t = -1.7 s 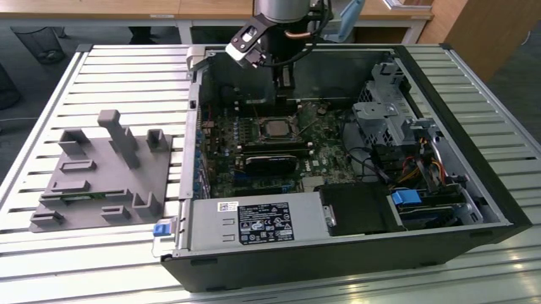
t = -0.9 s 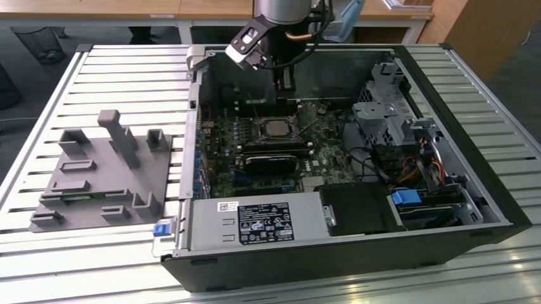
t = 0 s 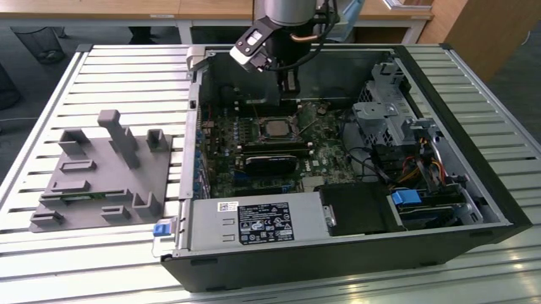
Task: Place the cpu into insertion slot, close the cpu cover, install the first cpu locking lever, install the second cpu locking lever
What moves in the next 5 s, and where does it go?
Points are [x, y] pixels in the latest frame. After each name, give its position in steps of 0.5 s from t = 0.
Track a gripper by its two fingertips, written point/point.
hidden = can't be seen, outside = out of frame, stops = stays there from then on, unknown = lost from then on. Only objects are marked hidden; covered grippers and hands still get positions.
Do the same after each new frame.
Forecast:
gripper: [285, 114]/[285, 114] [289, 114]/[289, 113] [294, 113]/[294, 113] [300, 113]/[300, 113] [304, 113]/[304, 113] [307, 114]/[307, 113] [310, 114]/[310, 113] [315, 113]/[314, 113] [317, 113]/[317, 113] stops

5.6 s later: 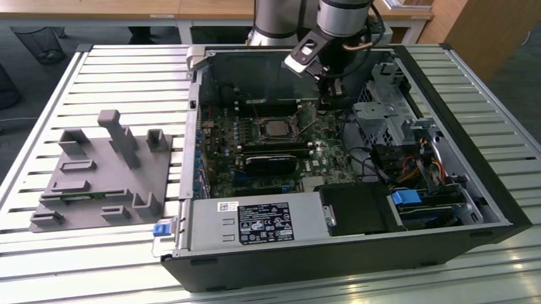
metal CPU locking lever: [307, 127] [307, 127] [306, 127] [305, 127] [304, 127] [303, 127] [301, 126] [299, 126] [297, 125] [295, 125] [293, 125]
gripper: [322, 115]/[322, 115] [323, 116]/[323, 116] [322, 117]/[322, 117] [320, 117]/[320, 117] [319, 117]/[319, 117] [317, 118]/[317, 117] [314, 118]/[314, 118] [310, 118]/[310, 118] [307, 119]/[307, 118] [303, 120]/[303, 119] [298, 121]/[298, 120]

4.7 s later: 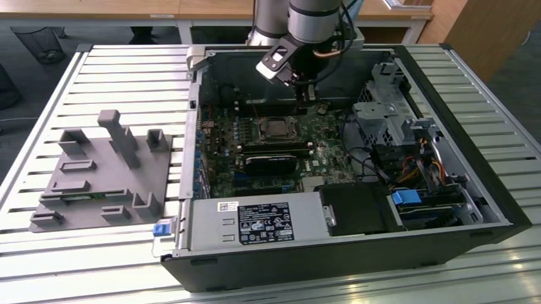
gripper: [301, 120]/[301, 120] [296, 121]/[296, 121] [291, 122]/[291, 122] [286, 123]/[286, 122] [284, 123]/[284, 123] stops

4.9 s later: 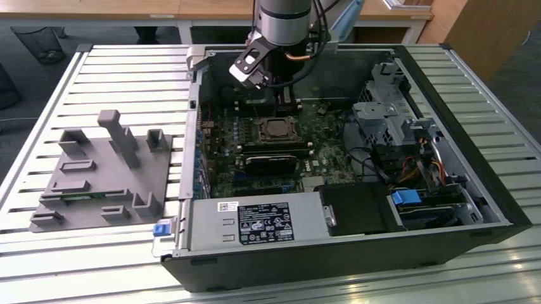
gripper: [281, 123]/[281, 122] [281, 120]/[281, 120] [282, 117]/[282, 117] [282, 113]/[282, 113] stops

